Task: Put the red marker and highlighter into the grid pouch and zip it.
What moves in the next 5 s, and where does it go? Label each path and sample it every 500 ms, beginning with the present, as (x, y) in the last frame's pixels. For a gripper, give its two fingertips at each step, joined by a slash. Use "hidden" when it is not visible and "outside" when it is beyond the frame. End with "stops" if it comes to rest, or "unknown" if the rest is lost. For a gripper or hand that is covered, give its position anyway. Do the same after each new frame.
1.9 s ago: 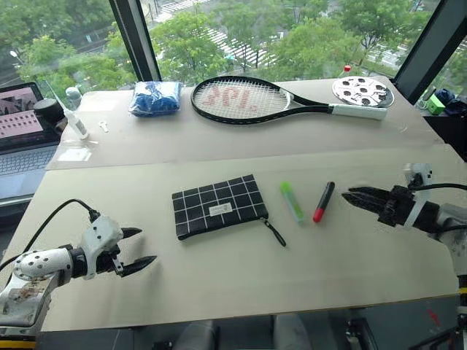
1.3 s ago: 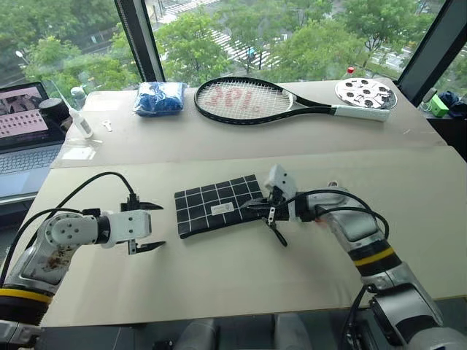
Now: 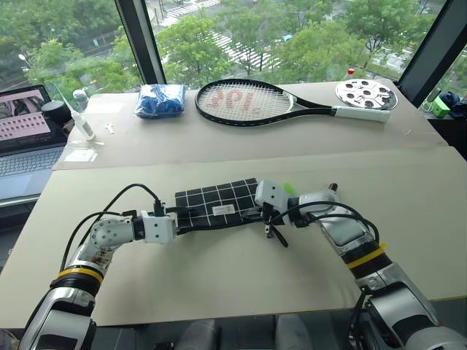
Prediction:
black grid pouch: (220, 206) (214, 201) (207, 194) (206, 184) (208, 184) (208, 182) (210, 180) (212, 177) (211, 179) (201, 168) (215, 177)
left gripper: (196, 210)/(194, 227) (196, 213)/(196, 218) (190, 209)/(193, 213) (191, 199)/(194, 202) (192, 198)/(195, 202) (192, 195)/(195, 199) (193, 192)/(196, 196) (197, 192)/(200, 196) stops
right gripper: (240, 216)/(244, 212) (259, 182)/(269, 175) (282, 141)/(300, 129) (256, 179)/(272, 162) (241, 182)/(253, 171) (237, 183)/(243, 179) (233, 185)/(238, 182) (229, 179)/(233, 176) (215, 190)/(220, 187) (200, 212)/(204, 209) (208, 208)/(212, 205)

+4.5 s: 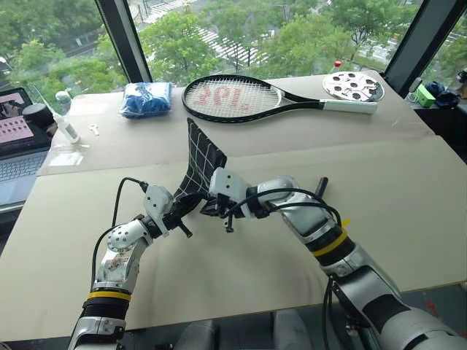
black grid pouch: (201, 168) (215, 177) (220, 180) (218, 182) (217, 186) (223, 190) stops
black marker with red cap: (323, 201) (323, 201) (323, 201) (323, 201) (323, 201) (323, 201) (315, 180) (307, 160) (282, 172) (279, 177) (275, 181)
left gripper: (199, 194)/(202, 198) (200, 194)/(203, 198) (200, 195)/(203, 198) (199, 196)/(202, 200) (197, 201)/(200, 205) (202, 207)/(205, 211) (203, 206)/(206, 209) (203, 204)/(206, 208) (204, 203)/(207, 206) (204, 205)/(207, 208) (205, 207)/(208, 211)
right gripper: (200, 212)/(204, 209) (208, 208)/(212, 205) (206, 212)/(210, 209) (244, 192)/(254, 181) (302, 166)/(321, 156) (316, 179)/(341, 175) (312, 170)/(330, 164) (307, 161)/(318, 154) (290, 178)/(293, 171) (286, 182)/(288, 174) (282, 185)/(283, 177)

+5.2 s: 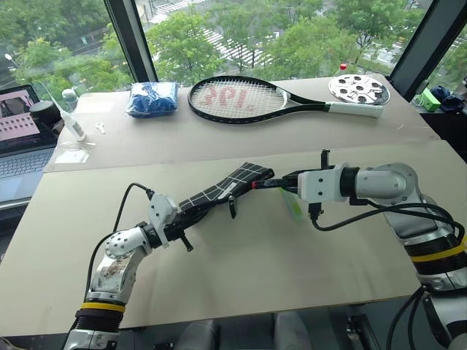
green highlighter: (290, 201) (290, 201) (290, 201) (290, 201) (290, 201) (291, 200) (295, 189) (296, 174) (281, 178) hidden hidden
right gripper: (281, 187)/(282, 178) (262, 194)/(263, 186) (239, 204)/(240, 196) (261, 195)/(267, 184) (300, 187)/(312, 173) (289, 207)/(302, 198) (291, 199)/(302, 191) (298, 184)/(305, 175) (288, 186)/(292, 172) (257, 194)/(258, 181) (228, 199)/(230, 186)

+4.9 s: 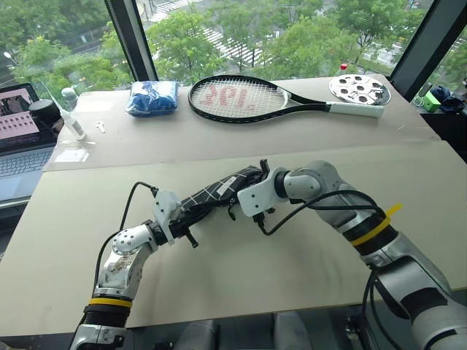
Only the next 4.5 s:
black grid pouch: (226, 191) (225, 188) (226, 190) (227, 191) (228, 191) (228, 192) (233, 193) (243, 198) (258, 210) (258, 215)
left gripper: (210, 204)/(213, 208) (211, 201)/(214, 205) (208, 203)/(211, 207) (209, 202)/(211, 206) (209, 202)/(212, 206) (210, 205)/(212, 209) (213, 206)/(216, 210) (220, 209)/(222, 213) (224, 218)/(227, 226) (198, 214)/(206, 236)
right gripper: (229, 200)/(229, 188) (225, 198)/(232, 177) (286, 218)/(296, 198) (220, 228)/(235, 210) (212, 217)/(217, 209) (256, 203)/(259, 198) (294, 196)/(297, 191) (313, 204)/(316, 194) (320, 227)/(325, 213) (334, 216)/(340, 205)

